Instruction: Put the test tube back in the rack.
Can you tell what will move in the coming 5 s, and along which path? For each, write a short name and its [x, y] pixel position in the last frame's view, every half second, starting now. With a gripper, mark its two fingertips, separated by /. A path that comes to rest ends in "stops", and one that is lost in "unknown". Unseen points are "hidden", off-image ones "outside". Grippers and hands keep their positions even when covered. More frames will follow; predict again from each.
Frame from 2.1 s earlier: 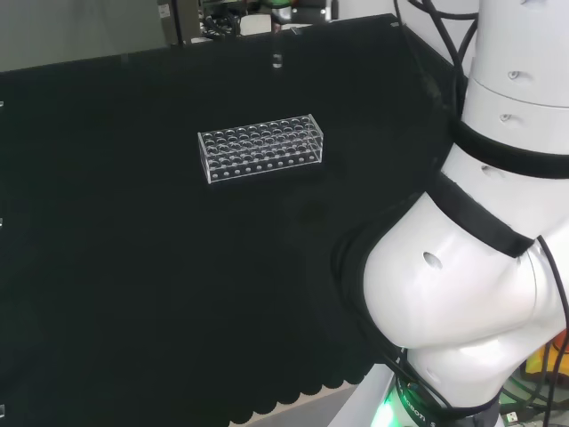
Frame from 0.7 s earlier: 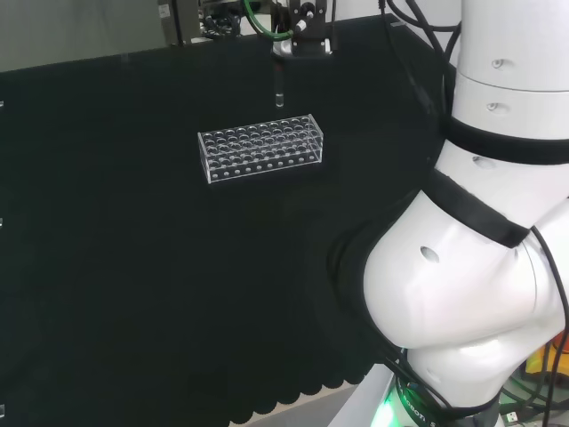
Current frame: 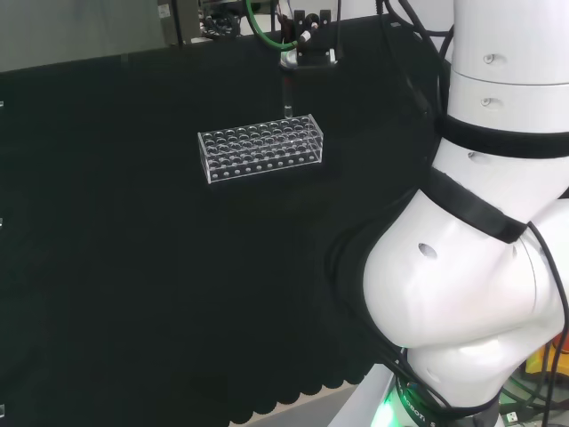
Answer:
clear test tube: [287, 91] [284, 92] [281, 93] [283, 93] [285, 93] [286, 92] [286, 92] [283, 96] [283, 101] [283, 104] [284, 107]
robot gripper: [284, 77]/[290, 73] [282, 78]/[287, 73] [279, 78]/[284, 74] [282, 79]/[287, 75] [284, 80]/[289, 75] [284, 79]/[289, 75] [283, 79]/[289, 74] [282, 82]/[287, 77] [281, 85]/[286, 80] [281, 87]/[287, 82] [282, 90]/[287, 86]

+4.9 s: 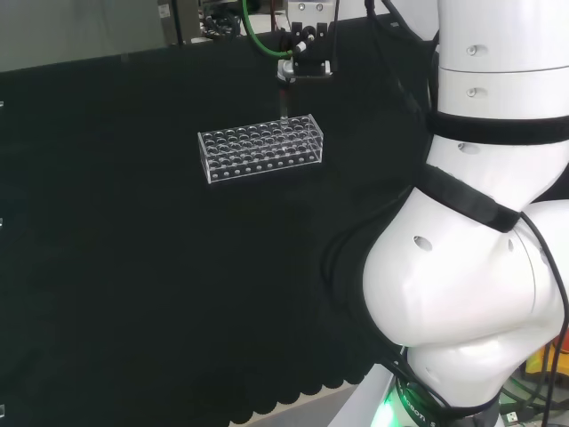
clear test tube: [284, 106] [284, 112] [284, 119] [284, 125] [283, 129] [285, 126] [282, 130] [279, 133] [276, 136] [273, 139] [271, 140]
clear acrylic test tube rack: [260, 149] [260, 149] [260, 149] [260, 149] [260, 149] [260, 149] [257, 151] [253, 153] [250, 155] [247, 158] [245, 158]
robot gripper: [282, 89]/[287, 85] [281, 94]/[286, 90] [280, 101]/[285, 97] [280, 108]/[285, 103] [279, 112]/[284, 108] [283, 109]/[288, 104] [280, 114]/[285, 109] [277, 119]/[283, 114] [275, 124]/[280, 119] [272, 129]/[278, 124] [269, 133]/[276, 128]

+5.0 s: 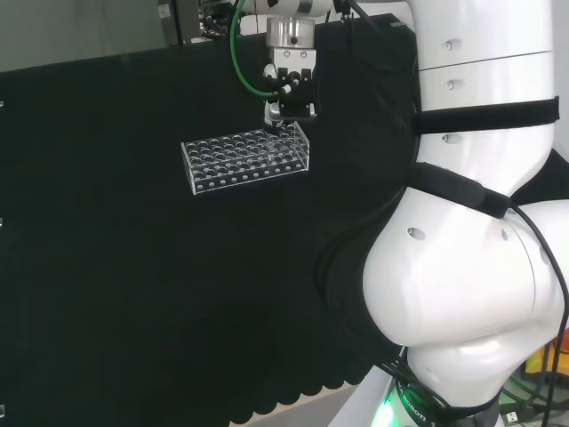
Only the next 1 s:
robot gripper: [269, 133]/[276, 128] [255, 134]/[289, 119] [253, 115]/[290, 100]

